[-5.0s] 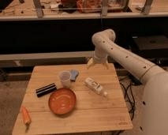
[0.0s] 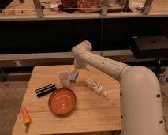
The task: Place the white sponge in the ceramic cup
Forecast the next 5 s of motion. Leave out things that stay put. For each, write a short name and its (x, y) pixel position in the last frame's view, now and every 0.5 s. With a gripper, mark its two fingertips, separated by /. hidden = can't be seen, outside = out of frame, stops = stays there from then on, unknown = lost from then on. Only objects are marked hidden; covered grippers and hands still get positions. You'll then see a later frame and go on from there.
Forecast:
pale blue sponge: (74, 75) (74, 75) (73, 75) (73, 75) (73, 74) (73, 73) (73, 72) (72, 72) (72, 71) (72, 70) (72, 69)
robot's right gripper: (87, 71)/(71, 74) (85, 71)/(70, 75) (83, 72)/(68, 75) (82, 71)/(67, 72) (80, 72)/(65, 72) (78, 74)/(66, 73) (74, 74)/(70, 74) (72, 74)/(71, 74) (73, 71)/(71, 71) (72, 68)/(71, 68) (70, 67)/(69, 67)

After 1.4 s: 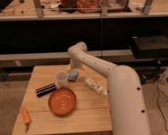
pale blue sponge: (73, 75) (73, 74) (73, 73) (73, 73) (73, 72) (72, 71) (72, 70) (72, 69) (70, 69) (69, 68) (67, 67)
translucent white cup: (62, 79) (62, 79) (62, 79) (62, 79) (62, 79) (62, 79) (62, 79) (62, 79) (61, 80) (60, 80) (59, 81)
robot's right gripper: (82, 71)/(67, 73) (80, 72)/(66, 72) (79, 74)/(66, 73) (75, 74)/(69, 74) (73, 74)/(71, 74) (73, 71)/(71, 71) (72, 69)/(71, 69) (71, 67)/(70, 67) (69, 66)/(67, 67) (66, 66)/(64, 67) (63, 67)/(61, 67)

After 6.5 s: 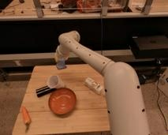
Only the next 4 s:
pale blue sponge: (61, 64) (62, 61) (58, 66) (54, 70) (51, 73) (48, 76) (47, 77) stops
robot's right gripper: (59, 60)/(58, 61) (60, 58)/(59, 58) (56, 63)/(55, 63) (51, 67)/(50, 67) (47, 70)/(47, 71) (45, 73)/(44, 74) (43, 76)/(43, 77) (45, 73)/(41, 81) (46, 71)/(42, 83)

